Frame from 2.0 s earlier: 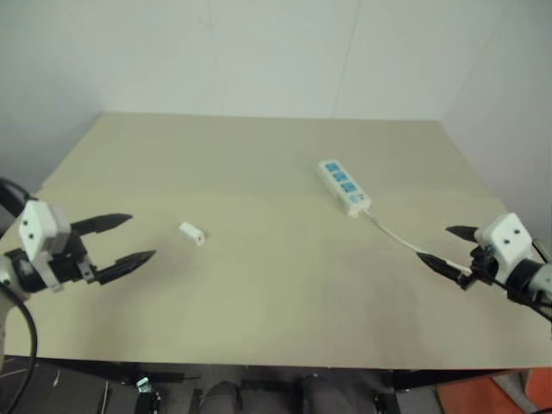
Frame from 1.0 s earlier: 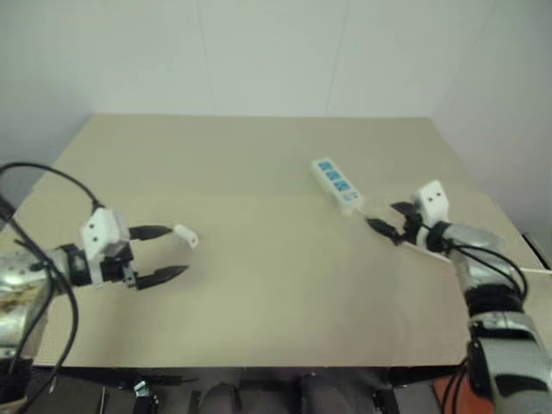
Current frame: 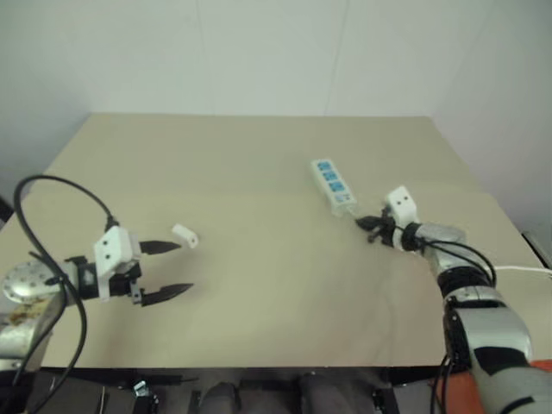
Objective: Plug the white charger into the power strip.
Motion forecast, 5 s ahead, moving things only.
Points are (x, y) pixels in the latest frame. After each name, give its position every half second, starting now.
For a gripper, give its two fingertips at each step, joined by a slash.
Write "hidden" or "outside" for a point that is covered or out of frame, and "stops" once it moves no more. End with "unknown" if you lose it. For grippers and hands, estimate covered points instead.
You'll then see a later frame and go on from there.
white power strip with blue sockets: (333, 186) (330, 231) (333, 234) (333, 234) (332, 234) (331, 234) (321, 241) (290, 265) (265, 278) (261, 277) (258, 275)
left gripper: (182, 246)/(194, 284) (185, 242)/(197, 279) (187, 237)/(198, 274) (187, 238)/(198, 275) (187, 238)/(199, 276) (187, 240)/(199, 277) (187, 237)/(199, 274) (188, 209)/(195, 247) (203, 202)/(188, 236) (198, 217)/(175, 242) (195, 224)/(175, 248)
right gripper: (356, 219)/(354, 222) (370, 264)/(367, 268) (392, 251)/(367, 272) (371, 246)/(342, 261) (362, 249)/(333, 262) (359, 249)/(331, 259) (355, 252)/(328, 268) (331, 258)/(318, 290) (303, 261)/(297, 296) (299, 261)/(293, 296) (297, 260)/(290, 295)

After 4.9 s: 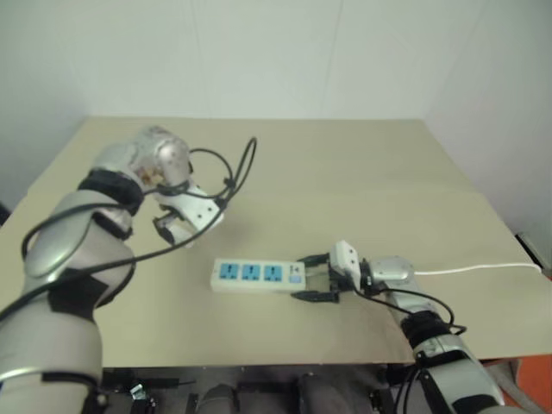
white charger: (181, 235) (181, 235) (181, 235) (182, 235) (186, 235) (249, 209) (263, 236) (266, 257) (267, 262) (269, 262) (271, 264)
left gripper: (195, 223)/(176, 247) (193, 226)/(172, 253) (193, 228)/(173, 252) (191, 232)/(180, 250) (194, 234)/(189, 248) (257, 195)/(258, 210) (270, 219)/(272, 233) (276, 243)/(275, 256) (277, 249)/(277, 262) (280, 250)/(280, 263) (283, 251)/(282, 264)

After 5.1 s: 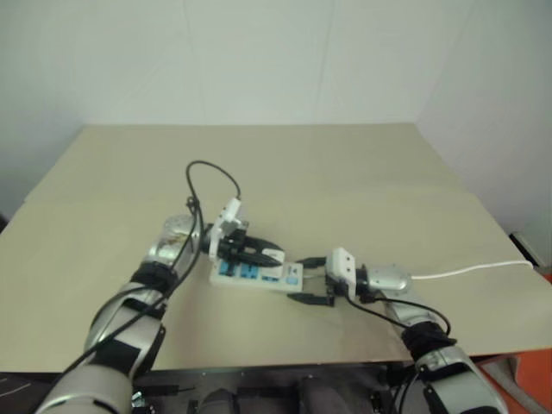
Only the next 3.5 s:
white power strip with blue sockets: (256, 275) (256, 275) (258, 276) (259, 277) (257, 279) (256, 277) (267, 277) (269, 278)
white charger: (272, 264) (272, 267) (271, 270) (271, 273) (270, 275) (270, 274) (281, 273) (285, 275)
left gripper: (284, 251)/(283, 264) (283, 255)/(281, 268) (283, 260)/(281, 273) (283, 263)/(281, 277) (270, 262)/(267, 289) (255, 254)/(251, 288) (190, 220)/(198, 254) (179, 238)/(190, 274)
right gripper: (294, 261)/(286, 296) (294, 262)/(286, 296) (296, 264)/(287, 297) (297, 265)/(288, 298) (294, 266)/(286, 299) (293, 264)/(285, 298) (312, 267)/(306, 302) (369, 250)/(362, 288)

